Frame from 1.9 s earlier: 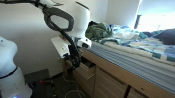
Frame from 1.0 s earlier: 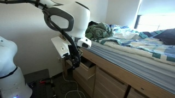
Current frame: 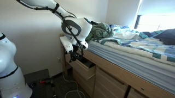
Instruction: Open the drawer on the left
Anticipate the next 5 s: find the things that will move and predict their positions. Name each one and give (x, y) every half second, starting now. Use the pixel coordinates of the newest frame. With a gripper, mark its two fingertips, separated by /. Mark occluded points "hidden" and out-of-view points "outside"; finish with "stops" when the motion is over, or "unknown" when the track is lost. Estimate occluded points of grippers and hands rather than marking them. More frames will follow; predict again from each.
gripper: (70, 62)/(66, 54) (71, 58)/(67, 51) (71, 59)/(67, 52) (68, 57)/(66, 51) (67, 57)/(65, 51) (66, 58)/(65, 51) (68, 55)/(69, 49) (70, 55)/(72, 49) (70, 57)/(72, 51) (72, 61)/(75, 55) (75, 61)/(78, 56)

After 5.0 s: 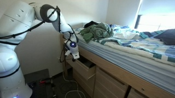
wooden drawer: (81, 65) (81, 65) (81, 65) (81, 65) (81, 65) (81, 65) (81, 65) (81, 65) (79, 66) (77, 67) (77, 67)
gripper: (75, 61)/(78, 56) (76, 62)/(78, 58) (77, 60)/(78, 59) (78, 60)/(78, 60) (78, 60)/(78, 60) (78, 59)/(78, 59) (78, 59)/(78, 59) (77, 59)/(77, 59) (74, 61)/(74, 61) (72, 62)/(72, 62) (69, 58)/(69, 58)

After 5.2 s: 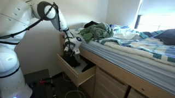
gripper: (70, 57)/(71, 57) (73, 59)/(73, 59) (72, 64)/(72, 64) (68, 65)/(68, 65) (63, 65)/(63, 65) (61, 64)/(61, 64) (67, 61)/(67, 61) (68, 61)/(68, 61) (67, 62)/(67, 62) (66, 65)/(66, 65) (67, 65)/(67, 65)

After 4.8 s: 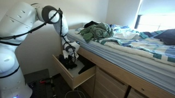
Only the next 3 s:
gripper: (66, 65)/(66, 65) (69, 65)/(69, 65) (66, 68)/(66, 68) (66, 69)/(66, 69) (64, 69)/(64, 69) (64, 67)/(63, 67) (62, 62)/(62, 62)

